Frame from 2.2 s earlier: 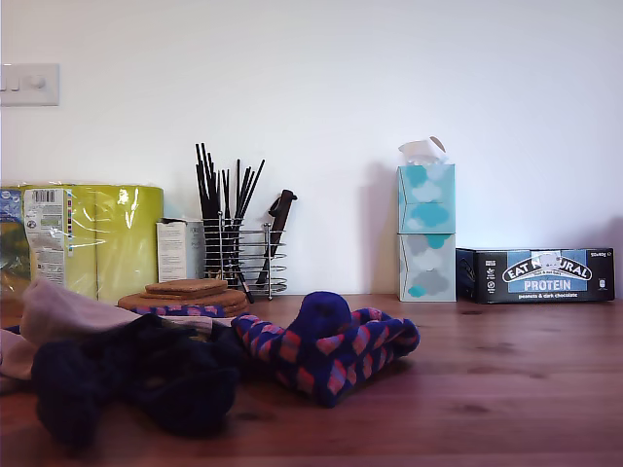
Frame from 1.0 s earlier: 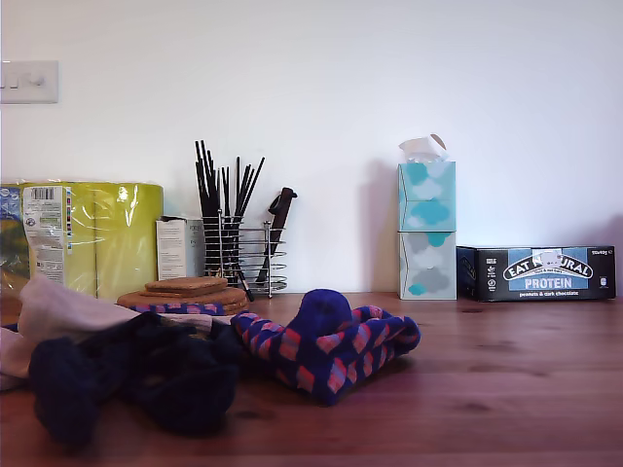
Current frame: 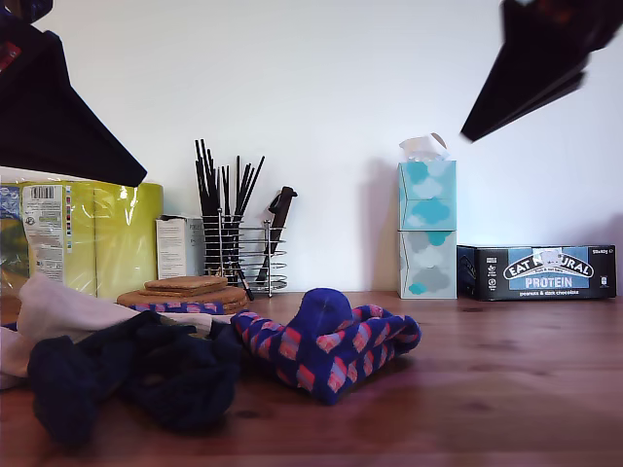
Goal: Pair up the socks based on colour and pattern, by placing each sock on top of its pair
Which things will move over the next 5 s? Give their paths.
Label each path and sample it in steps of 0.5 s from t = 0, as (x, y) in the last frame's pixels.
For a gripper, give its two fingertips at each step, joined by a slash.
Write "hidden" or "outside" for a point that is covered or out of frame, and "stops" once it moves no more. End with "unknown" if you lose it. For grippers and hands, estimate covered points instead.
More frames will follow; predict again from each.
blue sock with pink and red pattern: (327, 347) (327, 347) (326, 347) (327, 347) (368, 346) (460, 347) (480, 343) (456, 355) (435, 403) stops
left gripper: (136, 186)/(146, 173) (138, 183)/(147, 170) (137, 183)/(147, 170) (136, 184)/(147, 171) (127, 193)/(137, 181) (100, 221)/(111, 209) (40, 163)/(49, 155) (1, 95)/(7, 89) outside outside (2, 102)/(11, 92)
right gripper: (462, 132)/(473, 141) (420, 223)/(413, 209) (400, 308)/(378, 280) (406, 347)/(387, 328) (456, 333)/(453, 326) (592, 321)/(595, 315) (581, 314)/(585, 308) (512, 301)/(540, 295) (437, 281)/(464, 275) (328, 279)/(315, 276) (320, 351)/(312, 345)

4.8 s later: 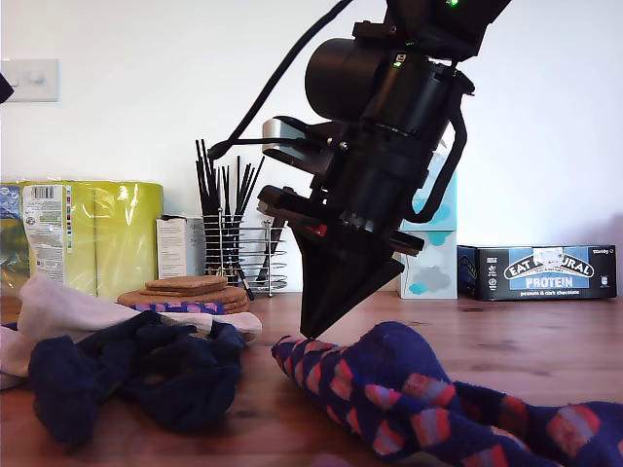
blue sock with pink and red pattern: (435, 403) (440, 399) (540, 374) stops
blue sock with pink and red pattern: (136, 315) (136, 315) (136, 315) (136, 315) (136, 315) (136, 315) (136, 315) (136, 315) (126, 306) (110, 272) (136, 192)
left gripper: (3, 101)/(13, 91) (1, 102)/(9, 94) (1, 102)/(9, 94) (16, 81)/(25, 72) (13, 105)/(23, 96) (11, 161)/(21, 153) (28, 234)/(40, 228) (28, 308)/(48, 303) (16, 318)/(36, 315) (41, 263)/(50, 260) (156, 126)/(166, 123)
right gripper: (311, 339)/(305, 334) (332, 370)/(324, 363) (478, 342)/(488, 337) (457, 169)/(458, 164) outside outside outside outside outside outside outside

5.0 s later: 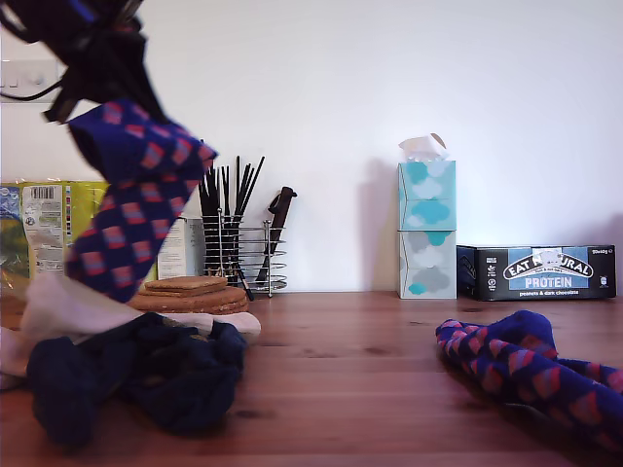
blue sock with pink and red pattern: (136, 192) (268, 185) (386, 144) (422, 124) (492, 185) (486, 182) (489, 177) (485, 173) (497, 180) (510, 196) (540, 168)
left gripper: (156, 126)/(166, 123) (264, 102)/(275, 99) (377, 57)/(387, 54) (421, 39)/(431, 36) (485, 95)/(499, 91) (483, 85)/(501, 78) (485, 80)/(503, 72) (486, 75)/(504, 67) (457, 83)/(472, 74) (354, 106)/(363, 98) (333, 39)/(341, 31)
right gripper: outside outside outside outside outside (553, 65)/(599, 92) (522, 76)/(559, 118) (481, 88)/(508, 130) (497, 97)/(508, 112) (495, 97)/(506, 107) (499, 47)/(510, 57)

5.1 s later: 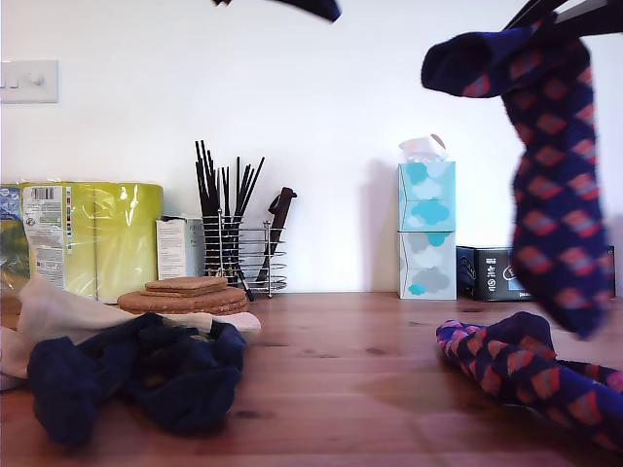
blue sock with pink and red pattern: (547, 161) (576, 170) (599, 21) (588, 56) (561, 168) (539, 263) (535, 295) (551, 332) stops
left gripper: (333, 21)/(341, 13) (251, 96)/(259, 88) (231, 143)/(239, 133) (239, 126)/(248, 117) (239, 124)/(247, 114) (237, 124)/(245, 115) (230, 138)/(239, 128) (226, 146)/(235, 136) (232, 134)/(241, 124) (238, 126)/(247, 116) (243, 123)/(252, 113)
right gripper: (500, 35)/(511, 45) (521, 28)/(532, 40) outside outside outside (469, 179)/(488, 190) (449, 185)/(479, 213) (463, 155)/(491, 186) (572, 109)/(586, 119) outside (621, 316)/(621, 311)

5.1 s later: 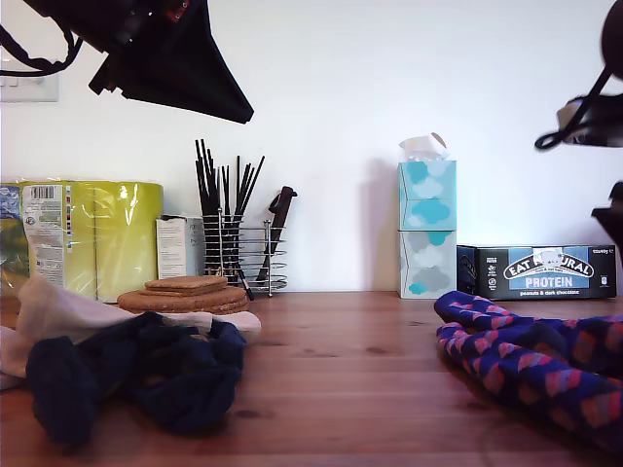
blue sock with pink and red pattern: (550, 330) (545, 331) (545, 332) (552, 303) (556, 269) (552, 268) (564, 338) (563, 333) stops
left gripper: (244, 123)/(253, 112) (244, 122)/(253, 111) (245, 122)/(254, 111) (244, 126)/(253, 115) (242, 130)/(251, 119) (242, 130)/(251, 119) (243, 127)/(252, 118) (238, 131)/(247, 121) (185, 159)/(196, 150) (74, 218)/(88, 211) (34, 237)/(51, 230)
right gripper: (621, 316)/(621, 311) (621, 337)/(621, 331) (621, 355)/(621, 348) (606, 299)/(612, 294) (576, 237)/(588, 232) (555, 240)/(568, 235) (603, 335)/(621, 330) (584, 248)/(610, 246) (532, 123)/(551, 129) (442, 133)/(452, 142) (374, 175)/(383, 184)

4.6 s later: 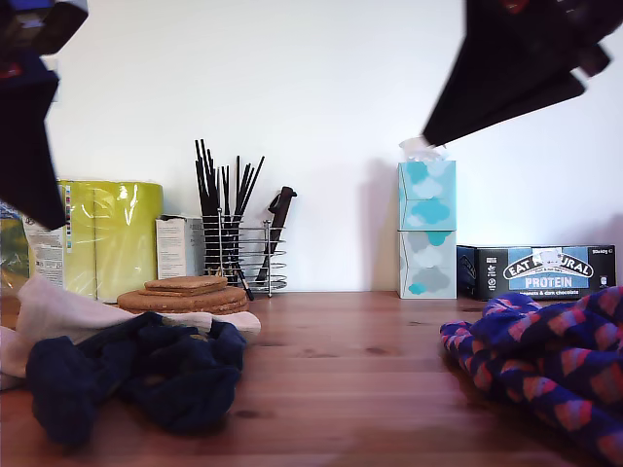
pale pink sock: (105, 317) (105, 317) (105, 317) (105, 317) (216, 333) (237, 339) (251, 343) (252, 348) (254, 357) (248, 308) (155, 286)
pale pink sock: (16, 354) (16, 354) (16, 354) (16, 354) (109, 375) (126, 377) (138, 378) (139, 379) (142, 377) (161, 316) (99, 294)
dark navy sock with brown dots: (93, 370) (93, 370) (93, 370) (91, 373) (247, 385) (261, 392) (271, 397) stops
dark navy sock with brown dots: (181, 377) (181, 377) (181, 377) (190, 381) (357, 400) (382, 408) (399, 413) stops
left gripper: (52, 230)/(66, 223) (29, 239)/(48, 232) (170, 272)/(182, 265) (167, 379)/(181, 370) (336, 397)/(350, 387) (324, 314)/(340, 304) (271, 273)/(297, 264) (178, 330)/(222, 328) (174, 375)/(209, 381) (186, 306)/(199, 308) (106, 274)/(116, 275)
right gripper: (423, 135)/(432, 145) (362, 185)/(371, 194) (377, 130)/(389, 141) (507, 7)/(521, 21) (531, 17)/(545, 31) (533, 19)/(548, 34) (534, 21)/(550, 36) (534, 22)/(549, 36) (533, 23)/(548, 37) (537, 27)/(553, 41) (530, 44)/(546, 58)

